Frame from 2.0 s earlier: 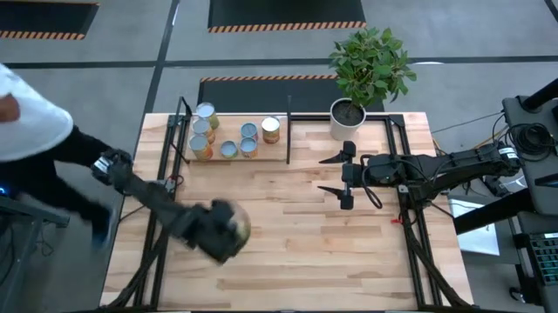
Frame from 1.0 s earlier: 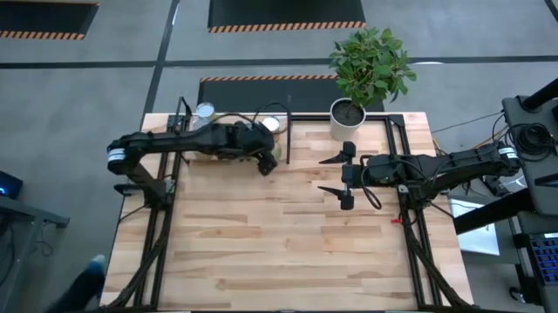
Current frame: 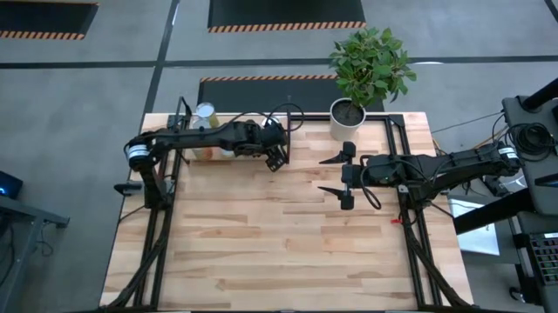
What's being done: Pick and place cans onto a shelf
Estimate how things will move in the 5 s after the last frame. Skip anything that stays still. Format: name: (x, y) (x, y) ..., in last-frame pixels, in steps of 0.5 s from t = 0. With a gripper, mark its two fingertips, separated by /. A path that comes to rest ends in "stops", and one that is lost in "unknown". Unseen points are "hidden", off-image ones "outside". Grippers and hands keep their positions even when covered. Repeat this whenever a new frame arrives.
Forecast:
robot's left gripper: (264, 139)/(276, 152) (266, 139)/(277, 152) (266, 136)/(278, 151) (275, 136)/(285, 155) (267, 165)/(273, 187) (245, 175)/(246, 182) (232, 172)/(232, 173) stops
robot's right gripper: (317, 186)/(319, 164) (317, 186)/(319, 164) (318, 186)/(319, 165) (318, 186)/(320, 165) (312, 185)/(315, 164) (290, 173)/(292, 166) (272, 163)/(273, 163) (275, 159)/(275, 159) (271, 156)/(271, 155) (269, 149)/(269, 148) (270, 144)/(270, 144)

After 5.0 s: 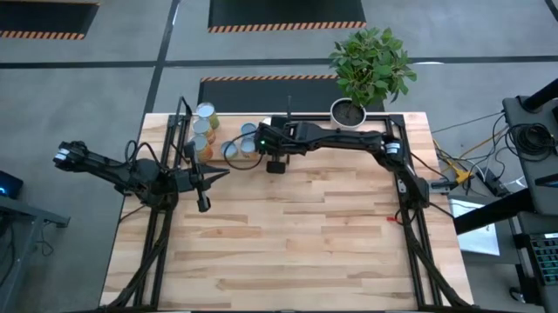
robot's right gripper: (270, 144)/(270, 144) (266, 144)/(267, 144) (267, 143)/(268, 143) (268, 142)/(268, 142) (268, 142)/(268, 142) (268, 141)/(268, 141) (266, 141)/(266, 141) (272, 173)/(272, 173) (281, 186)/(281, 186) (297, 186)/(297, 186) (319, 181)/(319, 180)

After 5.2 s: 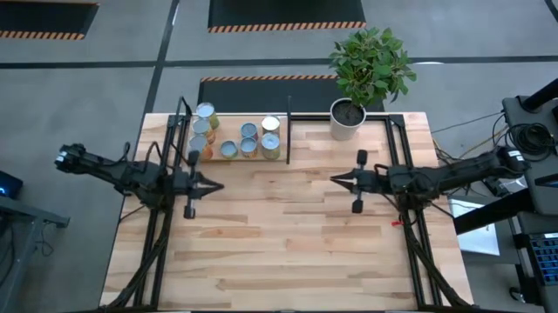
robot's left gripper: (225, 184)/(225, 184) (222, 195)/(222, 196) (211, 191)/(211, 191) (207, 191)/(207, 191) (213, 196)/(213, 196) (217, 200)/(217, 200) stops
robot's right gripper: (328, 179)/(328, 179) (342, 179)/(342, 178) (346, 178)/(347, 178) (350, 177)/(350, 177) stops

